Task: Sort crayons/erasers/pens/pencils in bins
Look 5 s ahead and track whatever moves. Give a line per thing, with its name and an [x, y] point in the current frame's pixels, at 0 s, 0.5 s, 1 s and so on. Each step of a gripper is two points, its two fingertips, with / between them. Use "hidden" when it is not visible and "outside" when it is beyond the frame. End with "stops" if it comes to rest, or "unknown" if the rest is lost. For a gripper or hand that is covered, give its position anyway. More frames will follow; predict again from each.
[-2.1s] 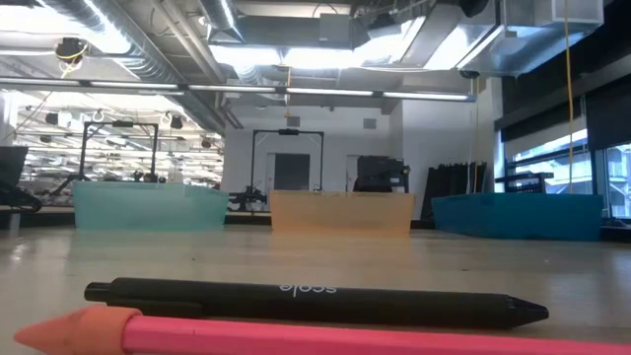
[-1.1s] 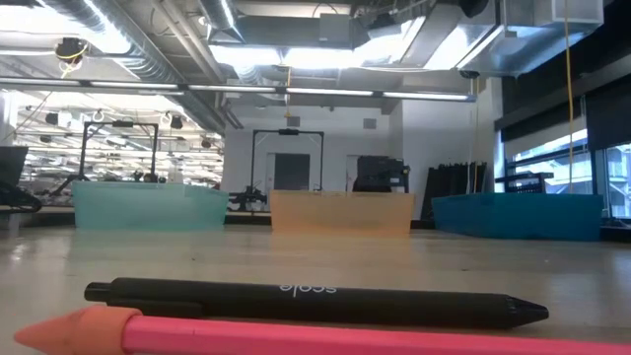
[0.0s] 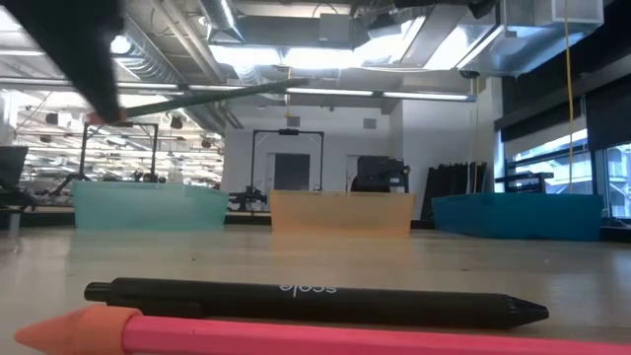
green pencil with orange eraser cap: [202, 100] [217, 115] [222, 111] [205, 136] hidden hidden hidden hidden [175, 176] hidden hidden
robot's left gripper: [112, 122]/[112, 122] [151, 122]/[151, 122] [173, 108]/[173, 109] [172, 124]/[172, 125] [157, 172]/[158, 173] [159, 190]/[160, 191] [153, 198]/[153, 198] [149, 180]/[150, 180] [140, 178]/[140, 179] [130, 202]/[131, 203] [134, 203]/[138, 206]
robot's right gripper: outside/[394, 4] [404, 23]/[407, 31] [410, 37]/[413, 43] [407, 43]/[410, 50] [394, 57]/[398, 60] [369, 87]/[373, 90] [364, 93]/[368, 97] stops

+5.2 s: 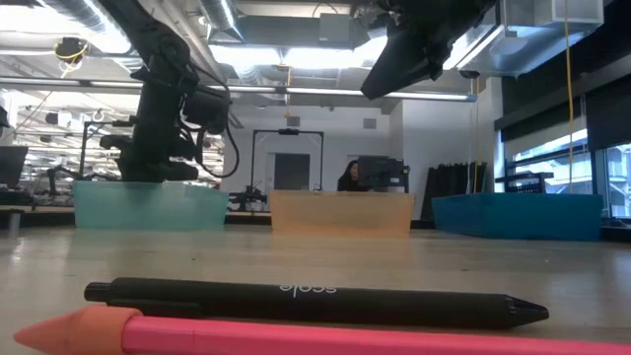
robot's left gripper: [134, 203]/[140, 206] [158, 170]/[162, 173] [200, 125]/[201, 126] [225, 71]/[218, 68] [225, 67]/[217, 64] [226, 45]/[216, 40] stops
robot's right gripper: [364, 93]/[368, 97] [398, 60]/[400, 68] [544, 88]/[546, 100] outside outside outside outside outside outside outside outside

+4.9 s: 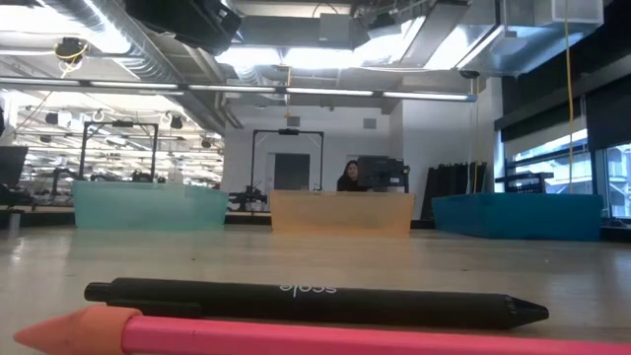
black pen: hidden hidden hidden hidden [508, 187] [385, 124] [338, 120] [330, 153] [338, 179] stops
robot's left gripper: [225, 46]/[216, 41] [223, 49]/[214, 44] [228, 54]/[219, 50] [235, 62]/[228, 59] [242, 70]/[237, 67] [235, 91]/[234, 91] [235, 87]/[235, 87] [236, 91]/[237, 92] stops
robot's right gripper: outside outside outside outside [496, 194]/[501, 194] [375, 124]/[379, 123] [341, 123]/[343, 122] [325, 150]/[326, 150] [341, 185]/[342, 184] stops

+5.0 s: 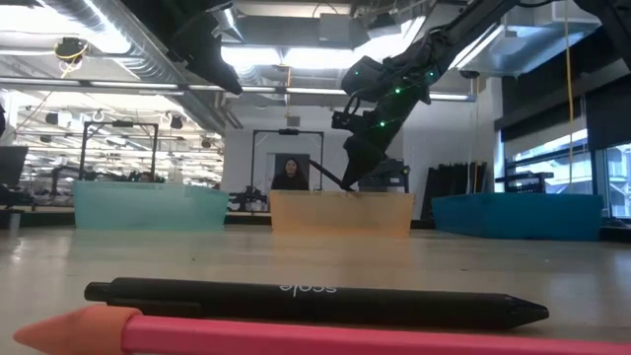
black pen with white logo: [315, 303] [315, 303] [315, 303] [315, 303] [315, 303] [315, 303] [315, 303] [320, 299] [328, 291] [313, 288] [280, 263]
robot's left gripper: [237, 91]/[239, 92] [237, 92]/[238, 92] [237, 92]/[238, 92] [233, 96]/[235, 97] [211, 84]/[207, 83] [147, 8]/[132, 1] outside outside stops
robot's right gripper: [342, 187]/[343, 186] [342, 187]/[343, 186] [342, 187]/[344, 186] [345, 171]/[346, 170] [352, 104]/[347, 106] [377, 57]/[362, 69] [373, 102]/[343, 123] [383, 300]/[350, 282] [366, 295]/[344, 275] [370, 301]/[356, 286] [360, 291]/[356, 285]

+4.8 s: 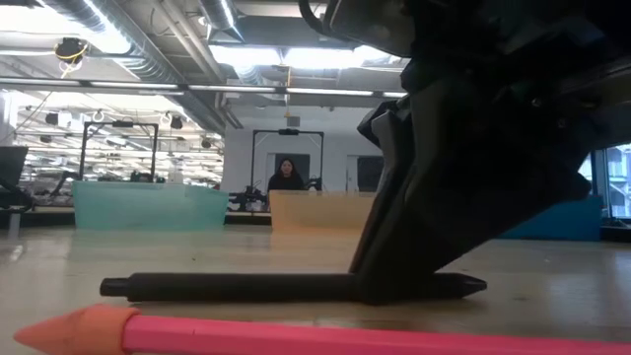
black pen with white logo: [294, 287] [260, 227] [245, 157] [283, 130] [307, 155] [331, 177] [345, 194] hidden hidden hidden hidden
robot's left gripper: outside outside outside outside [186, 13]/[179, 10] [215, 57]/[213, 57] [217, 83]/[216, 85] [216, 87]/[215, 89] [206, 96]/[202, 96] [156, 75]/[144, 70] [130, 23]/[111, 13]
robot's right gripper: [367, 297]/[362, 291] [333, 276]/[331, 271] [276, 163]/[278, 163] [303, 128]/[303, 128] [319, 155]/[319, 154] [340, 174]/[341, 174] [347, 195]/[348, 195] [345, 194]/[347, 192] [345, 152]/[343, 152] [365, 95]/[357, 100] [441, 24]/[423, 37]

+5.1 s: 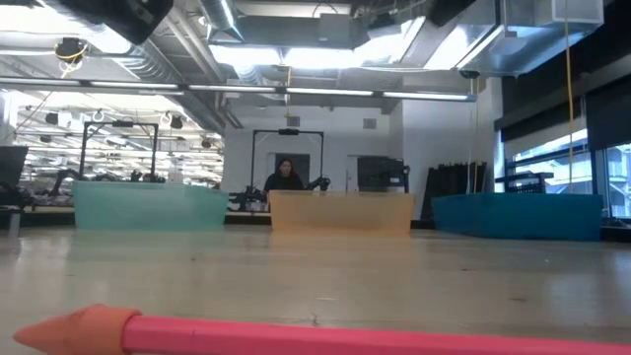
pink pencil with orange eraser cap: [330, 341] [330, 341] [330, 341] [330, 341] [330, 341] [330, 341] [330, 341] [330, 341] [330, 341] [330, 341] [233, 344]
robot's left gripper: [128, 19]/[109, 6] [133, 58]/[110, 38] [83, 89]/[30, 72] [133, 52]/[94, 31] outside [152, 117]/[102, 104] [136, 207]/[70, 209] [176, 229]/[125, 238] [147, 241]/[88, 250] [124, 285]/[56, 305] [139, 323]/[83, 352]
robot's right gripper: [453, 12]/[434, 27] outside outside outside outside outside outside outside outside outside outside

